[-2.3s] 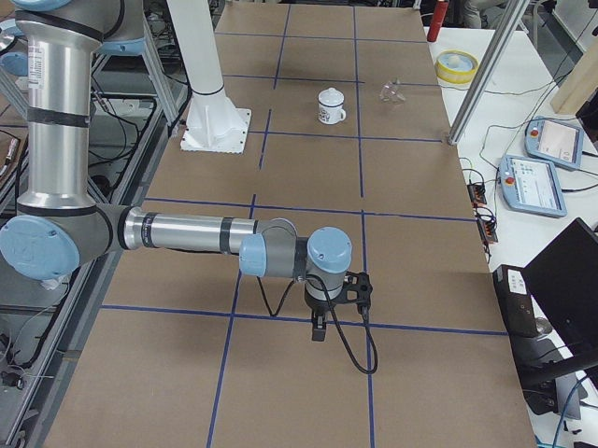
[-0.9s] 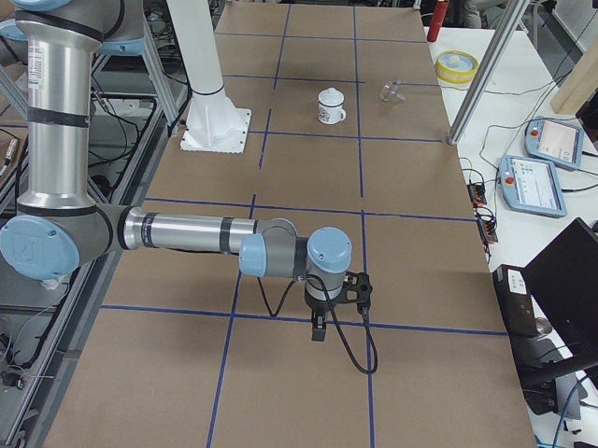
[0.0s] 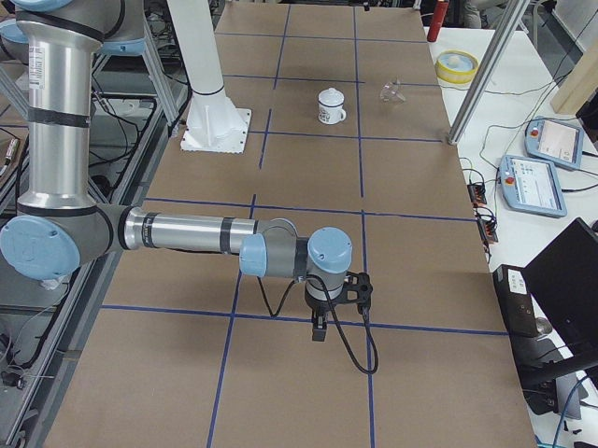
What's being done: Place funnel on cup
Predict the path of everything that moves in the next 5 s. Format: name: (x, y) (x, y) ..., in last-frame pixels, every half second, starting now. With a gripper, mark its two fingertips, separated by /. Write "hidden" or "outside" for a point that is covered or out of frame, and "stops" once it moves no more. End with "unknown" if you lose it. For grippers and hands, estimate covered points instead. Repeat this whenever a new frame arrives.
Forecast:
white cup lid: (331, 96) (331, 96) (331, 96) (331, 96) (331, 96) (331, 96) (329, 91) (328, 85) (325, 83) (322, 82) (320, 84)
robot's left gripper: (369, 10)/(364, 17) (356, 54)/(357, 63) (337, 78)/(341, 87) (333, 84)/(336, 94) (332, 86)/(335, 97) (332, 90)/(334, 98) (331, 91)/(332, 95) (329, 81)/(330, 85) (326, 60)/(326, 64) (321, 68)/(320, 72) (321, 85)/(320, 89)

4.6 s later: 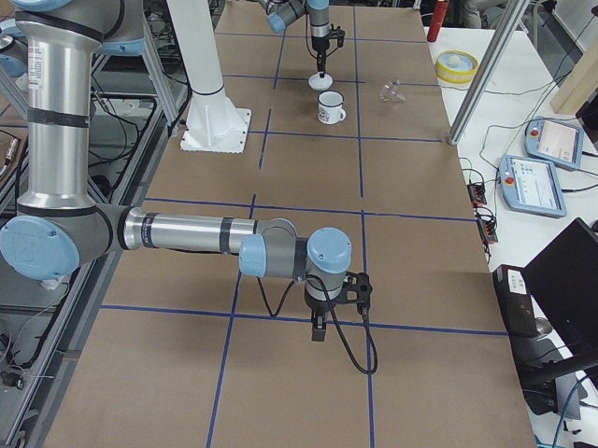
clear funnel: (392, 91) (392, 91) (392, 91) (392, 91) (392, 91) (392, 91) (392, 91) (392, 91) (392, 90) (395, 84) (395, 77)
robot's left gripper: (321, 76)/(320, 79) (321, 86)/(320, 90) (320, 88)/(319, 92) (325, 77)/(324, 86) (350, 67)/(359, 69) (369, 82)/(384, 76) (380, 86)/(394, 77) (389, 86)/(401, 77) (395, 85)/(401, 81) (400, 80)/(400, 79) (396, 69)/(396, 69)

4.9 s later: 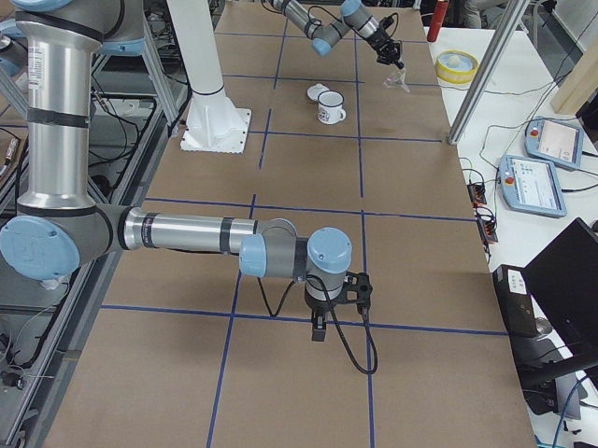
clear funnel: (397, 78) (382, 70) (366, 72) (351, 77) (336, 82) (328, 90) (329, 93) stops
robot's left gripper: (398, 70)/(399, 70) (373, 57)/(373, 57) (351, 63)/(351, 63) (346, 85)/(346, 85) (342, 90)/(342, 90) (331, 99)/(331, 99) (329, 102)/(329, 102) (331, 102)/(331, 103) (334, 102)/(334, 102) (333, 94)/(337, 103) (346, 54)/(346, 65)

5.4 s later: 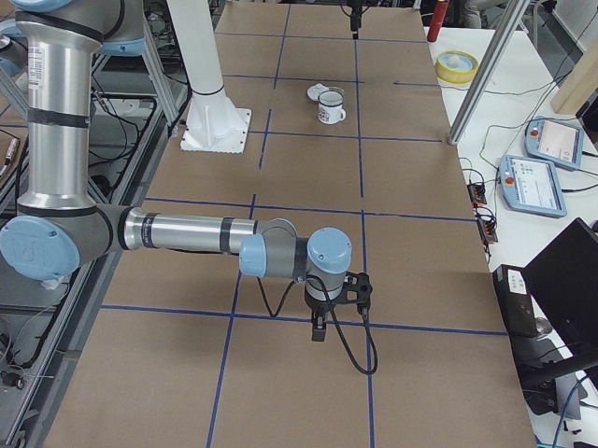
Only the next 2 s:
robot's left gripper: (362, 17)/(357, 27) outside outside outside outside

